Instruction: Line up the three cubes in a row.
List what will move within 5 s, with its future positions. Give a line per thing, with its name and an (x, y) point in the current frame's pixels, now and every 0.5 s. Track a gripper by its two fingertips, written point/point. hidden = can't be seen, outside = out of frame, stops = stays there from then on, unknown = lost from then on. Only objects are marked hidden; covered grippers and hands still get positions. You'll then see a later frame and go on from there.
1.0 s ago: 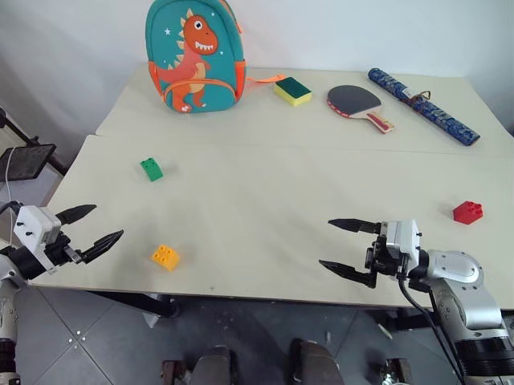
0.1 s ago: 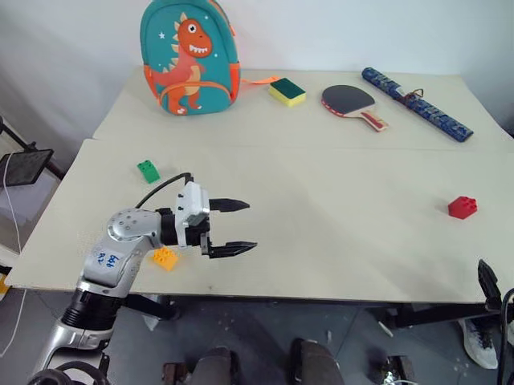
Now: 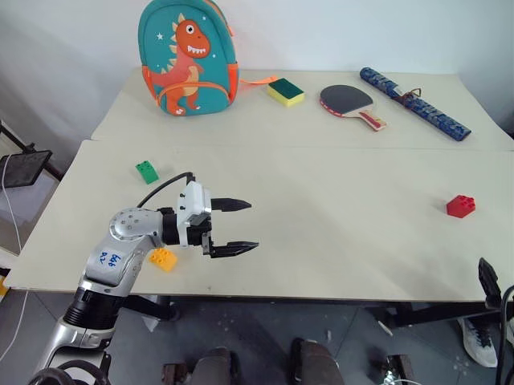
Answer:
red toy block: (460, 206) (452, 201) (446, 198) (365, 191) (313, 230) (308, 233) stops
green toy block: (147, 172) (145, 172) (147, 171) (148, 170) (148, 170) (141, 172) (140, 172) (143, 171) (146, 169) (146, 167) (162, 168)
left gripper: (252, 205)/(259, 244) (249, 205)/(255, 244) (243, 206)/(250, 246) (231, 206)/(240, 244) (218, 210)/(229, 248) (131, 194)/(154, 222) (38, 262)/(73, 274) (93, 206)/(120, 208) (132, 169)/(153, 163) (137, 167)/(155, 163) (155, 167)/(172, 167)
right gripper: (512, 257)/(481, 257) (488, 220)/(464, 221) (456, 196)/(443, 198) (365, 177)/(356, 190) (304, 220)/(305, 236) (304, 184)/(303, 225) (295, 203)/(294, 250) (305, 194)/(297, 236) (320, 176)/(302, 211) (320, 182)/(302, 215) (328, 192)/(311, 225)

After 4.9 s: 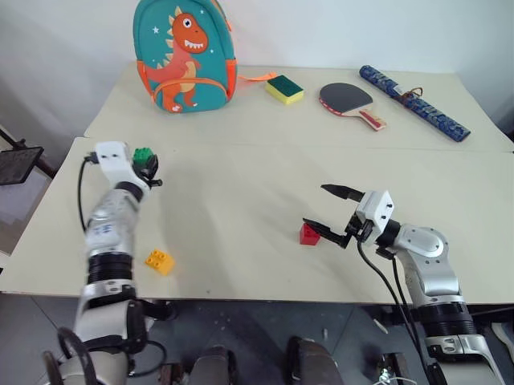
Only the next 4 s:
green toy block: (144, 158) (235, 207) (269, 227) (259, 230) (262, 230) (262, 230) (260, 230) (257, 231) (255, 231)
yellow toy block: (160, 261) (164, 261) (170, 258) (164, 260) (166, 257) (166, 258) (164, 259) (186, 243) (213, 225)
left gripper: (136, 159)/(154, 156) (233, 201)/(243, 215) (269, 219)/(275, 239) (232, 180)/(235, 211) (135, 224)/(147, 254) (122, 247)/(138, 268) (147, 256)/(166, 265) (183, 238)/(196, 250) (212, 217)/(218, 236)
right gripper: (320, 186)/(303, 218) (356, 218)/(342, 252) (367, 229)/(355, 265) (339, 223)/(331, 263) (294, 220)/(294, 267) (290, 221)/(291, 268) (299, 223)/(297, 269) (320, 226)/(316, 269) (344, 231)/(337, 271)

